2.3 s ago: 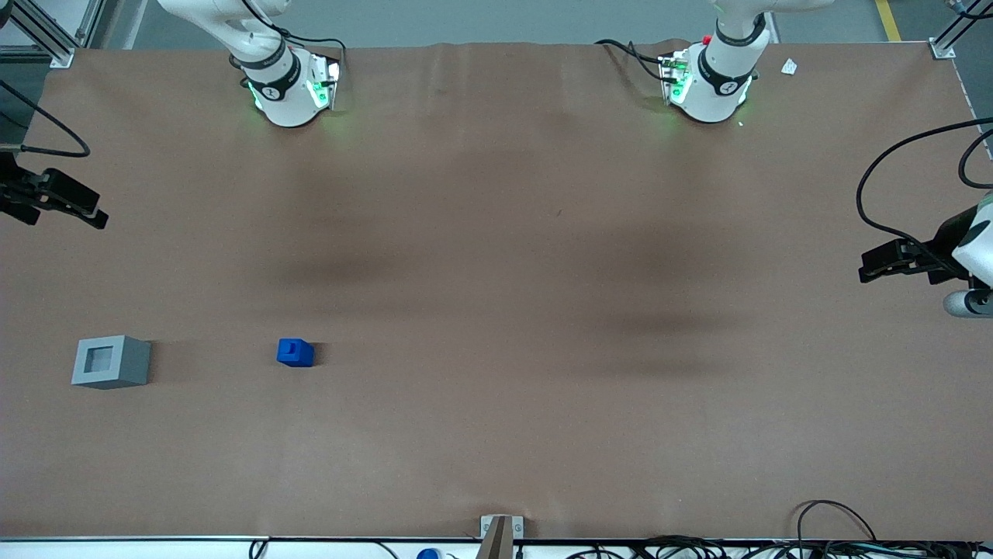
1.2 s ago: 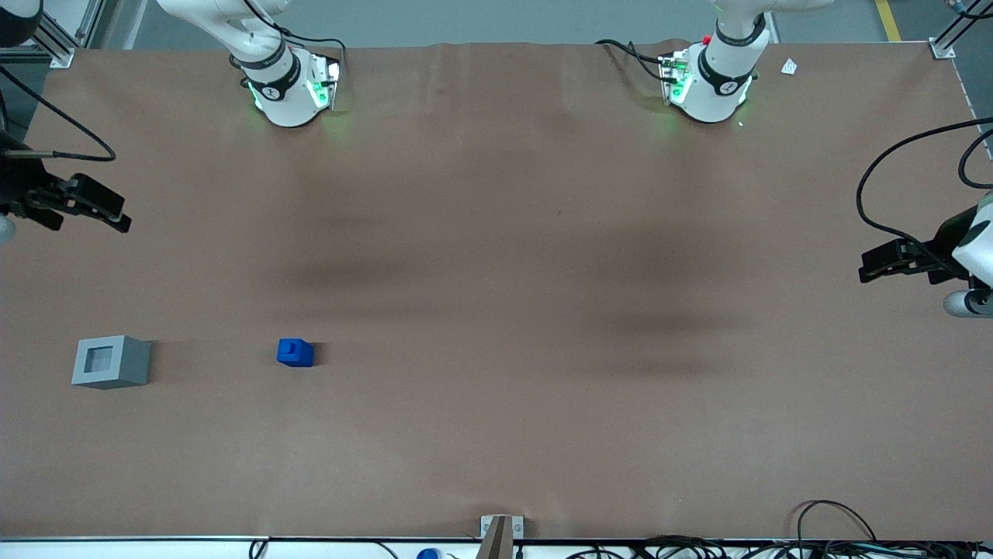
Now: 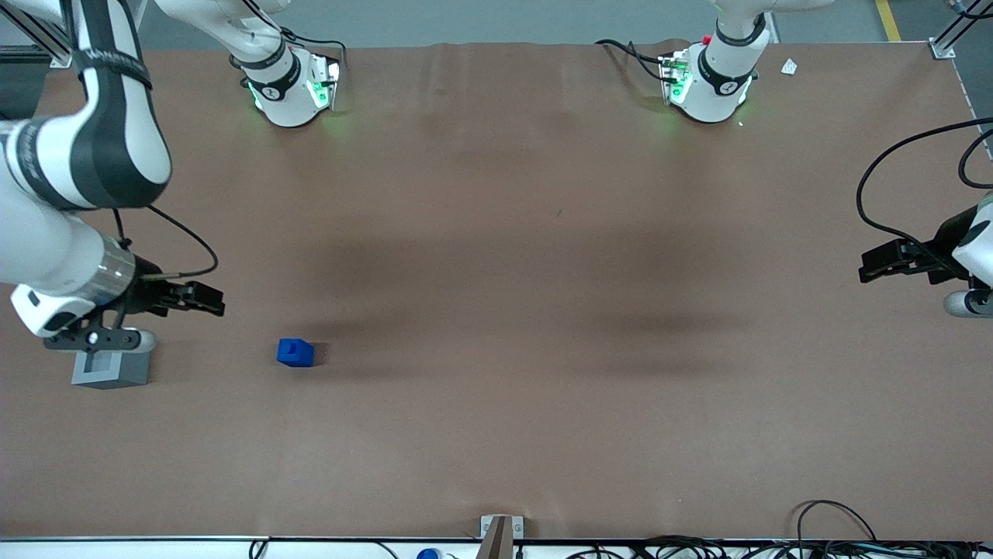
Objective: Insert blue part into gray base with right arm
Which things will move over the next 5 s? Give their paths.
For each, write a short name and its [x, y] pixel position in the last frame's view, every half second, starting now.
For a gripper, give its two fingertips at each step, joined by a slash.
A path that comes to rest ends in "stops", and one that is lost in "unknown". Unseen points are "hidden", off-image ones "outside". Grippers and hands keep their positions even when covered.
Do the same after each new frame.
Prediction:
blue part: [295, 353] [295, 353] [295, 353] [295, 353] [295, 353] [296, 354] [291, 358] [258, 368] [199, 371] [144, 359] [108, 347]
gripper: [169, 311]/[221, 310] [211, 337]/[258, 339] [252, 349]/[295, 352] [265, 352]/[307, 355] [272, 351]/[311, 354] [275, 352]/[304, 354] [278, 354]/[300, 355] [242, 367]/[265, 369] [178, 371]/[202, 372] [121, 362]/[146, 361] [82, 348]/[108, 346]

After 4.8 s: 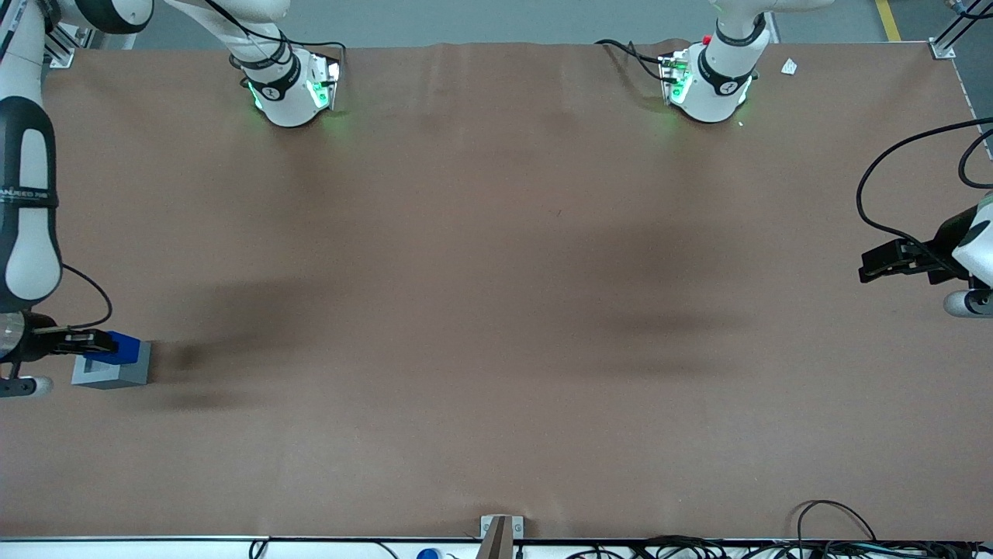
blue part: [115, 348] [94, 345] [86, 350] stops
gripper: [91, 350]/[116, 348] [72, 348]/[97, 346] [62, 351]/[87, 350] stops

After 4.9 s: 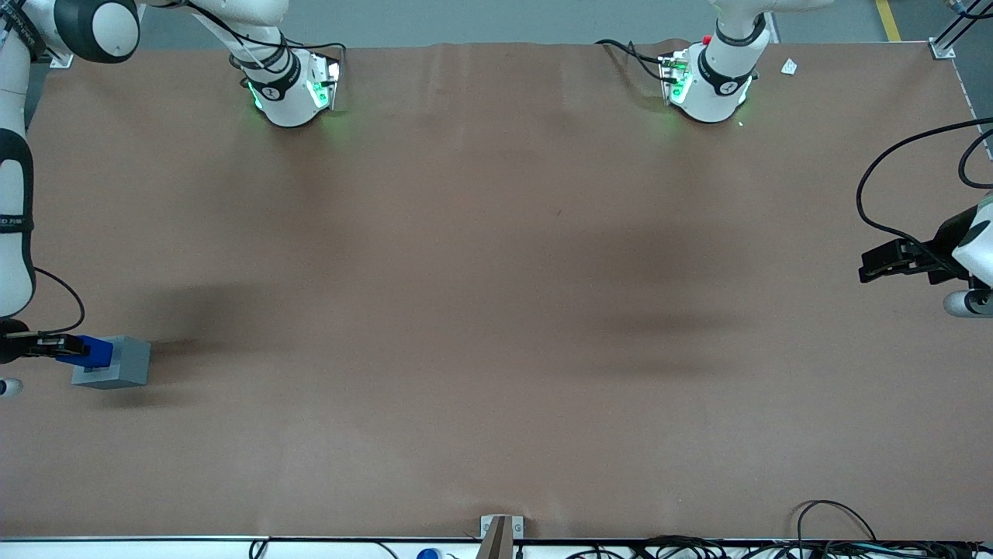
gripper: [64, 353]/[89, 352] [65, 353]/[89, 352] [65, 353]/[89, 352] [68, 354]/[91, 353] [67, 354]/[91, 353] [67, 355]/[91, 353] [67, 355]/[91, 353] [64, 355]/[88, 353] [62, 361]/[87, 359] [64, 364]/[88, 362] [42, 372]/[87, 368]

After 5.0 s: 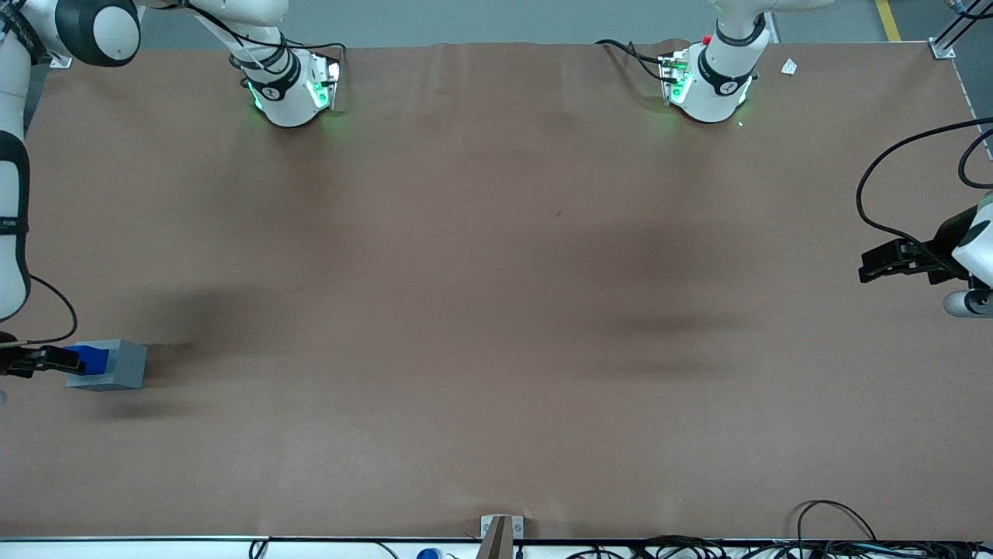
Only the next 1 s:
gripper: [37, 373]/[84, 369] [20, 365]/[76, 356] [57, 315]/[116, 309]

